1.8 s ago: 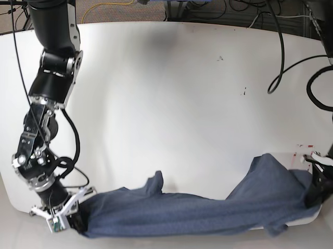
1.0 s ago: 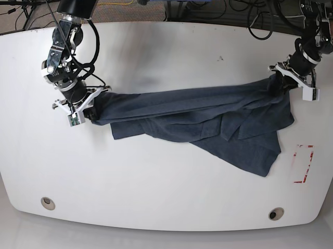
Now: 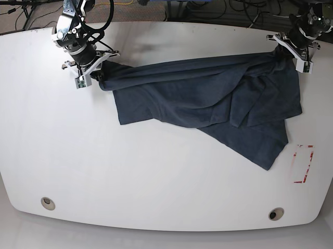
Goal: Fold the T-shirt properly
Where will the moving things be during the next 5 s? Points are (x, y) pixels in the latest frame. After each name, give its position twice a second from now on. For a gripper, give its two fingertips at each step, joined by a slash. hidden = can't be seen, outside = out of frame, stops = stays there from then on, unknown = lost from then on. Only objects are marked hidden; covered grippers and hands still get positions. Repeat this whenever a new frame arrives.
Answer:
dark blue T-shirt: (217, 100) (216, 96) (216, 93) (215, 91) (214, 90) (214, 90) (214, 90) (214, 90) (214, 90) (215, 91) (217, 96)
robot's left gripper: (282, 63)/(281, 63) (280, 58)/(279, 58) (287, 53)/(266, 51) (294, 66)/(275, 64) (321, 99)/(302, 97) outside/(318, 103) (310, 97)/(298, 100) (303, 101)/(291, 103) (292, 105)/(289, 105) (292, 107)/(291, 107) (294, 126)/(293, 126)
robot's right gripper: (101, 82)/(101, 82) (103, 70)/(102, 70) (102, 70)/(101, 70) (102, 71)/(102, 71) (103, 74)/(103, 74) (105, 77)/(105, 77) (106, 77)/(105, 77) (106, 77)/(105, 77) (106, 78)/(105, 78) (106, 79)/(105, 79) (103, 92)/(102, 92)

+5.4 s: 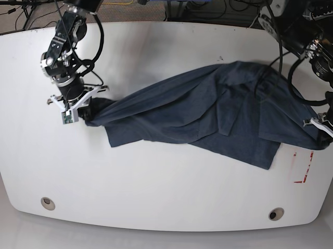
dark blue T-shirt: (219, 113) (203, 150) (176, 198) (183, 215) (190, 167) (193, 144) (197, 121) (199, 106) (199, 103) stops
robot's left gripper: (319, 147)/(319, 147) (328, 186)/(327, 186) outside outside (325, 190)/(325, 191) (311, 121)/(311, 121) (316, 100)/(316, 100) (319, 92)/(318, 92) (320, 91)/(319, 91) (322, 88)/(322, 88) (322, 88)/(322, 88)
robot's right gripper: (91, 119)/(90, 119) (70, 167)/(69, 167) (40, 217)/(40, 217) (23, 233)/(22, 233) (44, 164)/(44, 164) (66, 106)/(66, 106) (73, 86)/(73, 86) (74, 78)/(74, 78) (74, 76)/(74, 76) (74, 76)/(74, 76) (77, 76)/(76, 76)

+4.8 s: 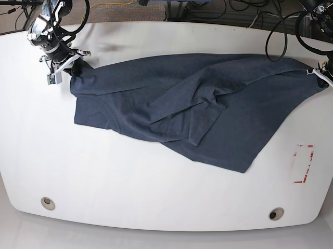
dark blue T-shirt: (201, 101) (201, 101) (201, 101) (201, 101) (201, 101) (202, 100) (203, 95) (206, 88) stops
robot's left gripper: (322, 88)/(322, 88) (322, 88)/(322, 88) (322, 88)/(322, 88) (322, 88)/(322, 88) (322, 88)/(322, 88) (322, 88)/(322, 88) (321, 70)/(321, 70) (324, 61)/(324, 61) (313, 68)/(303, 65) (321, 95)/(305, 91) (322, 131)/(305, 132)

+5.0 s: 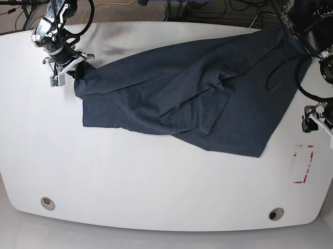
dark blue T-shirt: (206, 88) (207, 88) (208, 89) (208, 89) (208, 89) (211, 90) (214, 96) (220, 139) (222, 202) (220, 238) (218, 219)
robot's left gripper: (322, 131)/(305, 132) (299, 148)/(283, 150) (282, 147)/(267, 150) (264, 152)/(249, 154) (257, 150)/(256, 150) (266, 151)/(266, 151) (283, 153)/(283, 153) (308, 186)/(308, 186) outside outside outside
robot's right gripper: (81, 79)/(80, 79) (82, 81)/(82, 81) (82, 83)/(82, 83) (82, 84)/(82, 84) (82, 84)/(82, 84) (81, 90)/(80, 90) (71, 114)/(71, 114) (62, 149)/(62, 149) (50, 201)/(49, 201) outside (31, 243)/(31, 243)

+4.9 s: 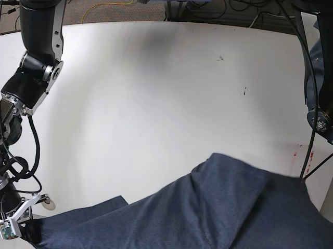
dark blue T-shirt: (216, 220) (226, 213) (223, 212) (205, 189) (196, 148) (202, 118) (204, 110) (207, 103) (207, 101) stops
robot's left gripper: outside outside outside outside (320, 160)/(320, 160) (313, 111)/(312, 111) (310, 92)/(309, 92) (314, 82)/(313, 82) stops
robot's right gripper: (31, 243)/(31, 243) (30, 243)/(30, 243) (30, 244)/(29, 244) (43, 203)/(42, 203) (64, 146)/(64, 146) (74, 105)/(73, 106) (82, 88)/(82, 88) (87, 77)/(87, 77) (88, 74)/(88, 74) (89, 70)/(89, 70) (89, 70)/(89, 70)

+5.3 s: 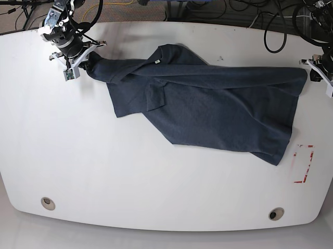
dark blue T-shirt: (206, 99) (207, 99) (209, 99) (209, 99) (206, 100) (201, 100) (198, 100) stops
robot's left gripper: (314, 82)/(313, 82) (314, 82)/(313, 82) (314, 88)/(314, 87) (314, 87)/(314, 87) (314, 87)/(314, 87) (314, 87)/(314, 87) (314, 87)/(314, 87) (314, 87)/(313, 87) (314, 87)/(313, 87) (315, 90)/(314, 90) (315, 93)/(315, 93)
robot's right gripper: (89, 70)/(89, 70) (99, 67)/(80, 70) (105, 72)/(83, 75) (108, 74)/(87, 78) (78, 82)/(55, 83) (62, 92)/(40, 90) (69, 90)/(46, 89) (79, 86)/(57, 84) (85, 76)/(63, 74) (79, 83)/(57, 82) (72, 92)/(49, 91)

